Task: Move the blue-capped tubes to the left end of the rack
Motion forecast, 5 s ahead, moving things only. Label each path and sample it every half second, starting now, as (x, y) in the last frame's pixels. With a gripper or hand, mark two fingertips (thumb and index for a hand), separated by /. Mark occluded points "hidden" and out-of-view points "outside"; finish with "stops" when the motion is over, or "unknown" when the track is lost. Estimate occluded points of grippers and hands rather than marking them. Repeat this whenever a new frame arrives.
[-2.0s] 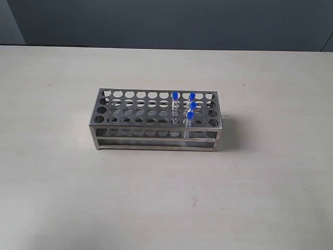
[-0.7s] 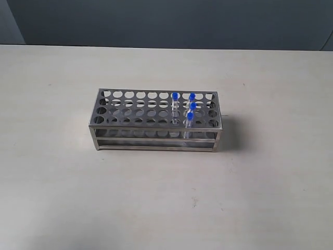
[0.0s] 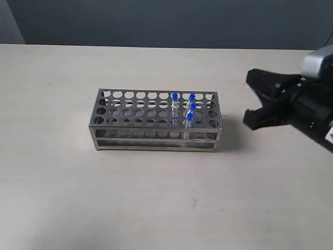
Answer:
blue-capped clear tube: (188, 128) (188, 128) (188, 127) (188, 126) (189, 124) (189, 120) (167, 109) (125, 93) (105, 84) (106, 88) (108, 98)
robot's right gripper: (253, 70)/(253, 70) (192, 121)/(206, 111) (181, 118)/(194, 109) (180, 115)/(193, 106) (182, 115)/(192, 108) (181, 117)/(186, 113) (181, 84)/(186, 80) (101, 57)/(107, 51) (91, 64)/(96, 60) (95, 75)/(100, 71) (96, 76)/(111, 64)

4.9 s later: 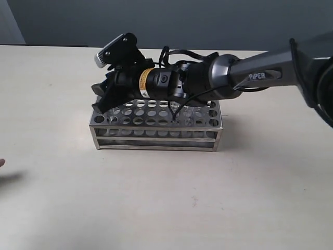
robot's right gripper: (93, 87)/(107, 75) (145, 45)/(162, 36) (162, 82)/(177, 74) (159, 93)/(173, 85) (161, 90)/(176, 82) (166, 91)/(180, 83) (167, 97)/(181, 88) (170, 89)/(184, 80) (169, 93)/(184, 84) (186, 67)/(202, 55) (181, 93)/(196, 84)

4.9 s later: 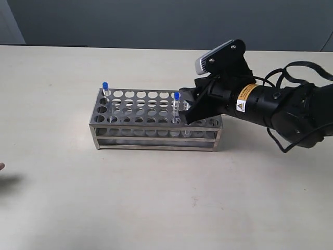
blue-capped clear tube: (188, 116) (191, 106) (193, 96) (196, 86) (127, 51) (104, 87) (105, 99) (104, 103) (104, 105) stops
robot's right gripper: (181, 90)/(197, 81) (183, 102)/(198, 93) (186, 99)/(192, 95) (194, 70)/(201, 66) (119, 37)/(126, 32) (93, 69)/(99, 64) (96, 85)/(101, 80) (93, 83)/(108, 68) (177, 72)/(194, 61) (178, 95)/(194, 87) (183, 99)/(195, 93)

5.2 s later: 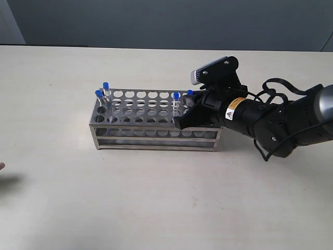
blue-capped clear tube: (188, 106) (168, 69) (144, 48) (106, 88) (100, 103) hidden (102, 115) stops
blue-capped clear tube: (176, 108) (176, 108) (176, 108) hidden hidden hidden (176, 108) (176, 108) hidden hidden (171, 93)
robot's right gripper: (186, 97)/(192, 94) (187, 69)/(194, 65) (130, 31)/(137, 25) (88, 79)/(95, 73) (89, 89)/(94, 84) (89, 107)/(105, 93) (134, 37)/(155, 25) (171, 77)/(191, 69) (166, 93)/(185, 85) (170, 93)/(176, 91) (154, 31)/(162, 27)

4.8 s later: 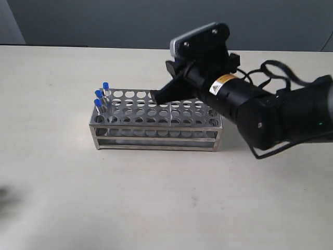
blue-capped clear tube: (171, 93) hidden hidden hidden hidden hidden (100, 123) stops
human hand: outside outside outside outside outside outside outside outside (0, 172)/(13, 160) (5, 171)/(29, 146) (18, 162)/(45, 126)
robot's right gripper: (169, 64)/(176, 60) (86, 65)/(93, 59) (78, 88)/(85, 82) (82, 103)/(88, 97) (83, 108)/(90, 103) (73, 95)/(89, 81) outside outside outside outside outside

